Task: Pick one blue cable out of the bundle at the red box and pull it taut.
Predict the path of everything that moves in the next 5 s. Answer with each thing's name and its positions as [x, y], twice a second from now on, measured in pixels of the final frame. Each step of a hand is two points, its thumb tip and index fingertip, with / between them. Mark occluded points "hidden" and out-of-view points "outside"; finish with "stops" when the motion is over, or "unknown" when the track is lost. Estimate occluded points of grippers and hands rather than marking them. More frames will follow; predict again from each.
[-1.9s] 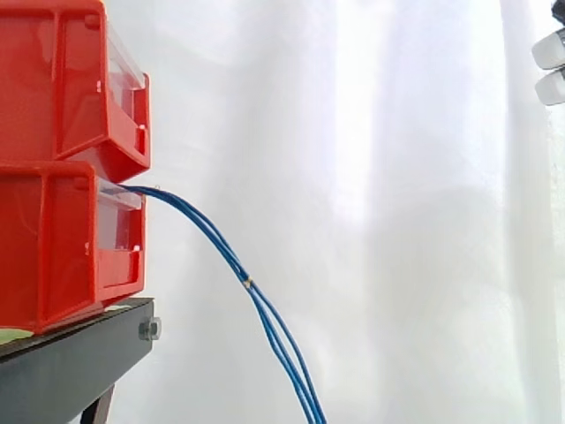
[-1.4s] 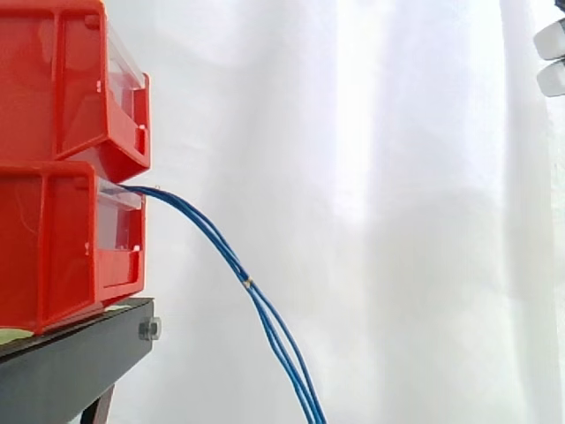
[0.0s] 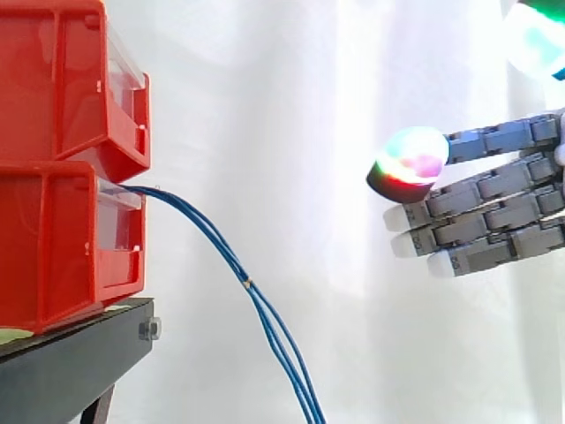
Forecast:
blue cable: [241, 276] [241, 276] [241, 276] [241, 276] [247, 275] [263, 273] [269, 274] [262, 277] [262, 277] [253, 281] [251, 282]
blue cable: [243, 276] [243, 276] [243, 276] [243, 276] [249, 274] [266, 272] [271, 272] [264, 276] [264, 276] [255, 280] [253, 281]
blue cable: [245, 274] [245, 274] [245, 274] [245, 274] [251, 272] [268, 271] [273, 271] [266, 275] [266, 275] [257, 278] [255, 279]
five-fingered robot hand: [529, 49]/[404, 163] [467, 113]/[340, 221] [405, 178]/[276, 279] [343, 243]/[212, 337] [337, 238]/[211, 325] [324, 242]/[226, 311] [315, 255]/[238, 308] [313, 273]/[243, 322] [308, 263]/[243, 314] [305, 275]/[237, 327] [294, 290]/[226, 340]

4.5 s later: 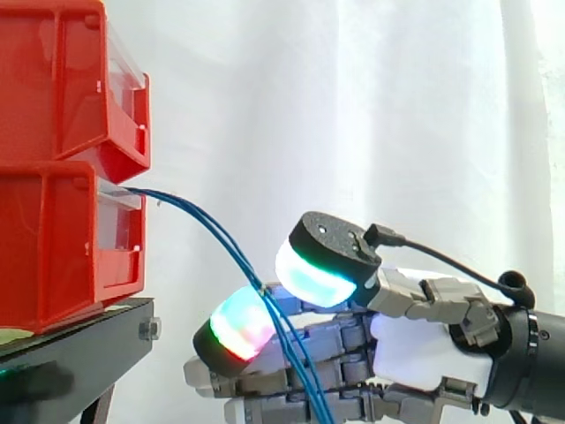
blue cable: [253, 281] [251, 282] [249, 281] [248, 281] [248, 281] [249, 280] [249, 282] [264, 281] [273, 278] [282, 276] [290, 272]
blue cable: [255, 280] [253, 281] [252, 280] [251, 280] [250, 280] [251, 278] [251, 280] [267, 279] [275, 276] [284, 273] [293, 270]
blue cable: [257, 278] [255, 279] [253, 278] [253, 278] [252, 278] [252, 276] [253, 278] [269, 277] [278, 274] [288, 270] [296, 267]
five-fingered robot hand: [305, 275]/[237, 327] [294, 290]/[226, 340] [288, 277]/[218, 325] [290, 272]/[214, 326] [283, 285]/[218, 331] [282, 290]/[222, 329] [285, 299]/[227, 337] [305, 304]/[248, 342] [314, 294]/[261, 338] [322, 284]/[275, 334] [329, 270]/[283, 326]

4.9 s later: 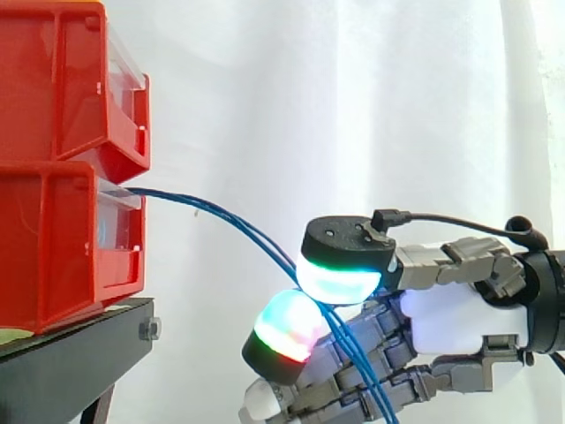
blue cable: [289, 274] [295, 266] [298, 259] [294, 256] [297, 260] [298, 261] [296, 261] [297, 259] [300, 256] [304, 253] [305, 254]
blue cable: [291, 271] [298, 265] [303, 261] [304, 261] [302, 261] [303, 262] [301, 262] [300, 259] [304, 257] [308, 255] [310, 252]
blue cable: [295, 268] [301, 262] [305, 259] [305, 260] [304, 259] [305, 260] [304, 259] [303, 257] [306, 255] [310, 252] [312, 250]
five-fingered robot hand: [329, 276]/[285, 331] [327, 244]/[275, 306] [324, 232]/[271, 292] [321, 248]/[274, 294] [331, 241]/[274, 296] [320, 238]/[275, 296] [322, 254]/[275, 297] [323, 228]/[272, 294] [316, 224]/[271, 287] [313, 215]/[270, 279] [317, 195]/[267, 273]

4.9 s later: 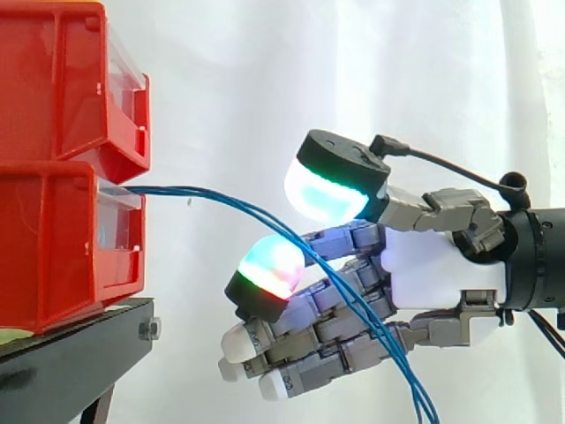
blue cable: [307, 253] [295, 258] [283, 264] [272, 269] [271, 269] [269, 269] stops
blue cable: [310, 252] [309, 252] [308, 253] [307, 254] [305, 256] [303, 258] [301, 259] stops
blue cable: [312, 250] [311, 251] [310, 252] [310, 253] [308, 254] [307, 255] [305, 257] stops
five-fingered robot hand: [316, 193]/[267, 273] [319, 202]/[267, 273] [321, 210]/[266, 273] [324, 219]/[265, 273] [325, 230]/[263, 273] [327, 241]/[262, 274] [317, 237]/[259, 275] [304, 219]/[257, 276] [307, 219]/[257, 274] [310, 230]/[258, 274] [317, 229]/[256, 274]

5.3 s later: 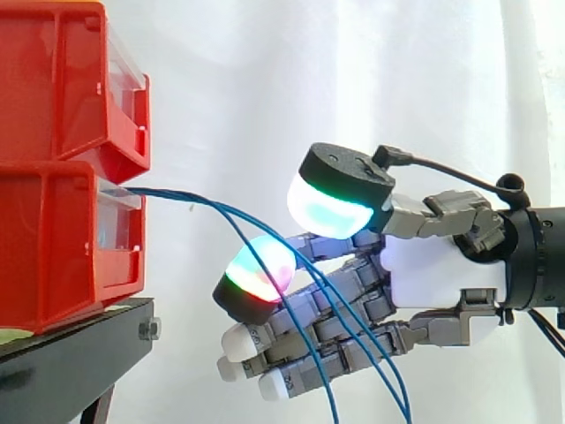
blue cable: [299, 256] [305, 254] [307, 251] [309, 250] [311, 249] [313, 248] [313, 248] [316, 249] [316, 246] [320, 246] [325, 245]
blue cable: [302, 256] [306, 253] [310, 250] [312, 249] [314, 247] [315, 246] [316, 245] [320, 245] [319, 244] [324, 243] [329, 241]
five-fingered robot hand: [320, 208]/[256, 274] [309, 225]/[262, 272] [325, 213]/[264, 269] [322, 204]/[263, 266] [319, 195]/[262, 263] [316, 191]/[262, 261] [314, 210]/[263, 261] [334, 237]/[266, 261] [312, 192]/[264, 260] [313, 209]/[267, 257] [309, 194]/[269, 254]

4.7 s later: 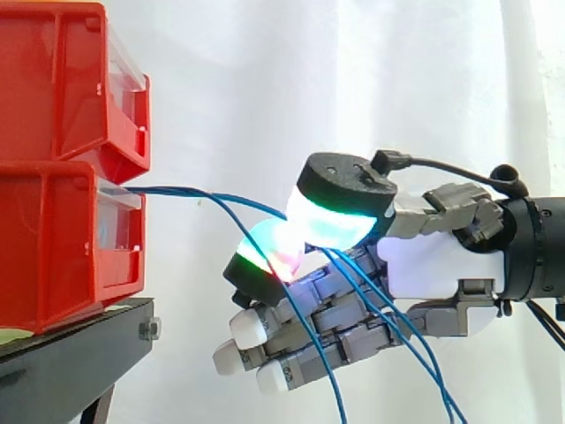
five-fingered robot hand: [322, 218]/[267, 256] [300, 178]/[270, 253] [304, 195]/[272, 252] [303, 194]/[272, 252] [302, 193]/[272, 252] [301, 193]/[272, 252] [319, 205]/[272, 250] [310, 170]/[272, 250] [302, 194]/[271, 254] [316, 209]/[263, 255] [317, 193]/[252, 248]

